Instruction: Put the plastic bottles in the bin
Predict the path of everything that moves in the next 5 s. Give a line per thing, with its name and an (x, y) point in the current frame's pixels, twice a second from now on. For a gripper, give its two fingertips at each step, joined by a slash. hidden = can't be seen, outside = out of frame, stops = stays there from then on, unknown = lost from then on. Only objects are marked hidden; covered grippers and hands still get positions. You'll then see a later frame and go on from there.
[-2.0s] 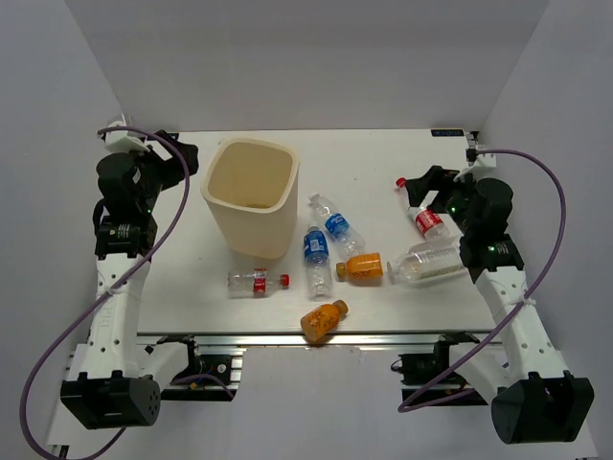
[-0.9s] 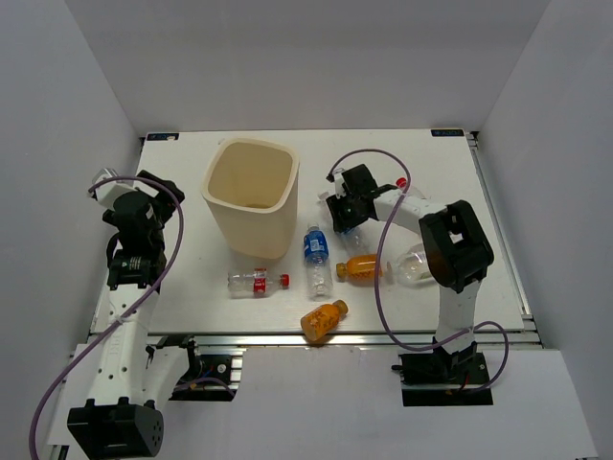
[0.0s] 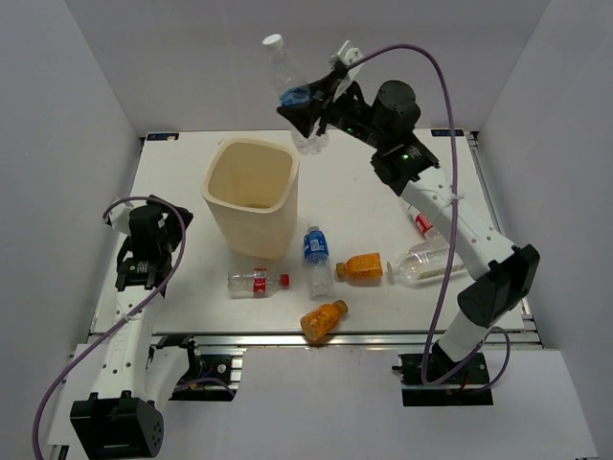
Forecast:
clear bottle with light blue label: (295, 96) (245, 152) (256, 209) (243, 214) stops
small clear bottle with red label: (257, 283) (257, 283) (257, 283) (257, 283) (257, 283) (256, 282) (208, 256) (152, 183) (239, 154) (257, 194) (259, 208)
robot's left gripper: (167, 237)/(183, 210) (192, 278)/(209, 251) (207, 294)/(220, 266) (227, 295)/(243, 269) (231, 291)/(246, 264) (234, 285)/(244, 267) (178, 270)/(187, 246) (113, 192)/(124, 164) (214, 139)/(237, 130) (200, 142)/(235, 131) (138, 173)/(164, 148)
robot's right gripper: (278, 107)/(290, 91) (230, 166)/(241, 144) (256, 173)/(274, 147) (335, 157)/(363, 143) (355, 164)/(383, 154) (383, 169)/(414, 168) (392, 173)/(424, 175) (390, 176)/(421, 177) (362, 200)/(388, 188) (325, 222)/(348, 213) (302, 235)/(328, 230)

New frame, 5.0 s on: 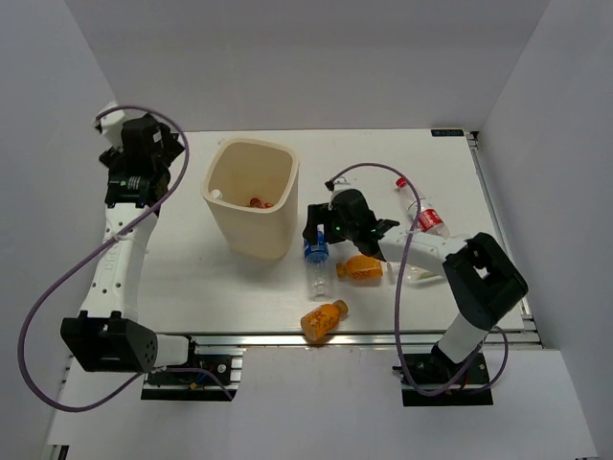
clear bottle with dark blue label: (317, 262) (318, 258) (297, 213) (265, 155) (253, 170) (262, 194) stops
orange juice bottle with printed label: (323, 320) (323, 320) (323, 320) (323, 320) (323, 320) (323, 320) (323, 320) (320, 321) (312, 325) (305, 327) (284, 247)
robot's left gripper: (141, 166)/(169, 143) (135, 231)/(152, 200) (140, 230)/(156, 199) (141, 233)/(157, 202) (144, 229)/(162, 199) (163, 196)/(188, 175) (261, 187)/(290, 190) (315, 280)/(339, 297) (319, 307)/(335, 319) (314, 311)/(326, 319) (336, 244)/(349, 252)
robot's right gripper: (303, 234)/(328, 229) (308, 241)/(320, 240) (313, 178)/(330, 177) (259, 88)/(276, 74) (226, 169)/(242, 141) (262, 141)/(286, 115) (358, 144)/(389, 135) (368, 180)/(396, 179) (379, 183)/(408, 184) (385, 185)/(415, 187) (389, 185)/(418, 187)

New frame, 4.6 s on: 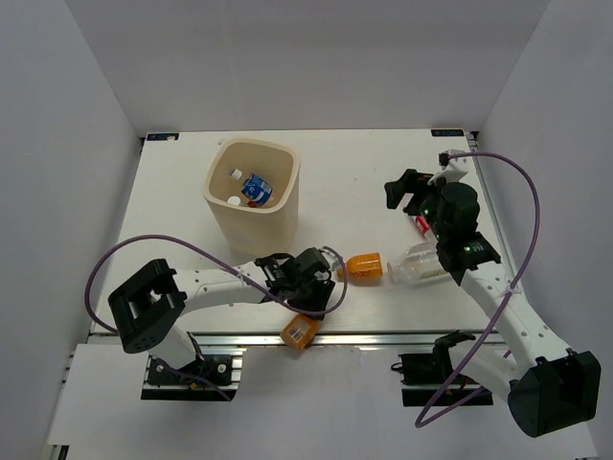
orange juice bottle with printed label: (304, 327) (278, 224) (254, 136) (248, 171) (269, 200) stops
orange juice bottle: (360, 267) (360, 267) (360, 267) (360, 267) (360, 268) (358, 268) (331, 207) (280, 140) (248, 170) (254, 198) (254, 198)
robot's left gripper: (312, 310)/(323, 317) (341, 197)/(357, 205) (233, 104)/(252, 103) (219, 127)/(254, 122) (190, 128)/(225, 120) (151, 163)/(181, 144) (152, 199)/(177, 176) (146, 211)/(170, 186) (146, 212)/(169, 186) (149, 217)/(171, 191) (149, 218)/(171, 192)
robot's right gripper: (387, 183)/(417, 186) (389, 185)/(419, 187) (358, 235)/(376, 215) (359, 254)/(374, 230) (356, 274)/(367, 248) (358, 283)/(369, 261) (339, 244)/(349, 223) (267, 145)/(277, 120) (249, 167)/(262, 140) (383, 154)/(411, 146) (413, 209)/(439, 205)

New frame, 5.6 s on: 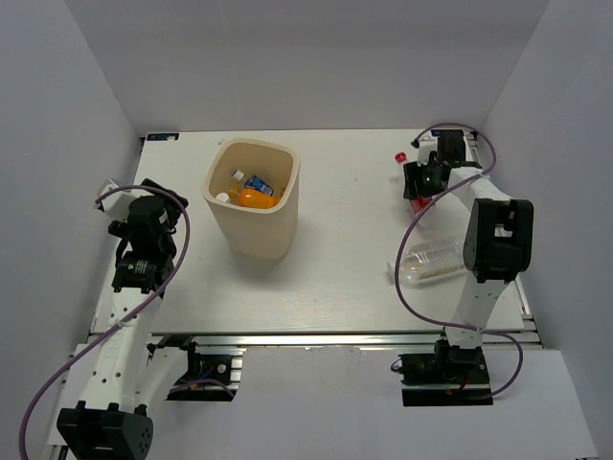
tall clear bottle with red cap: (415, 191) (324, 133) (247, 153) (251, 184) stops
large clear square bottle: (431, 262) (431, 262) (431, 262) (431, 262) (431, 262) (431, 262) (431, 262) (431, 261) (432, 255) (432, 251) (430, 235)
robot's left gripper: (148, 219)/(170, 192) (145, 220)/(166, 192) (146, 221)/(167, 193) (146, 221)/(168, 194) (150, 218)/(173, 192) (164, 215)/(187, 192) (169, 214)/(193, 192) stops
robot's right gripper: (404, 196)/(420, 192) (283, 130)/(296, 111) (230, 162)/(240, 135) (234, 168)/(246, 140) (363, 175)/(394, 174) (435, 245)/(461, 265) (436, 245)/(458, 269) (434, 242)/(454, 266) (435, 234)/(454, 258) (436, 231)/(455, 253) (430, 213)/(454, 229)

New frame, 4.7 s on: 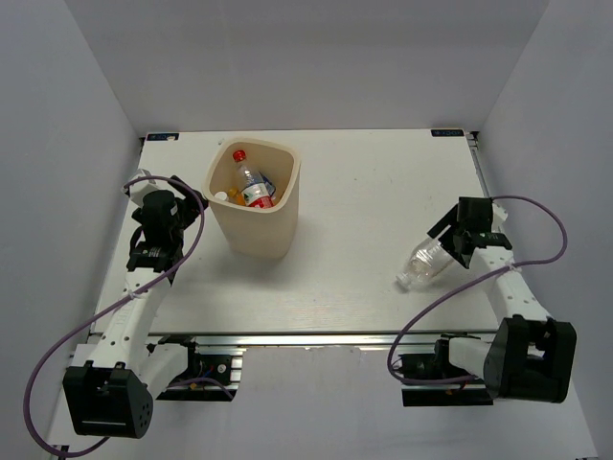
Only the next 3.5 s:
large clear square bottle: (432, 256) (428, 214) (405, 217) (321, 128) (262, 152) (244, 162) (237, 176) (237, 182)
robot's left gripper: (174, 213)/(198, 193) (174, 214)/(197, 193) (172, 214)/(196, 193) (166, 217)/(190, 195) (162, 219)/(186, 197) (162, 220)/(186, 197) (161, 215)/(185, 192) (151, 209)/(175, 184)
robot's right gripper: (435, 235)/(457, 255) (431, 200)/(456, 215) (406, 202)/(429, 213) (318, 117)/(341, 108) (244, 149)/(264, 131) (243, 171)/(258, 146) (242, 192)/(252, 160) (259, 151)/(276, 124)

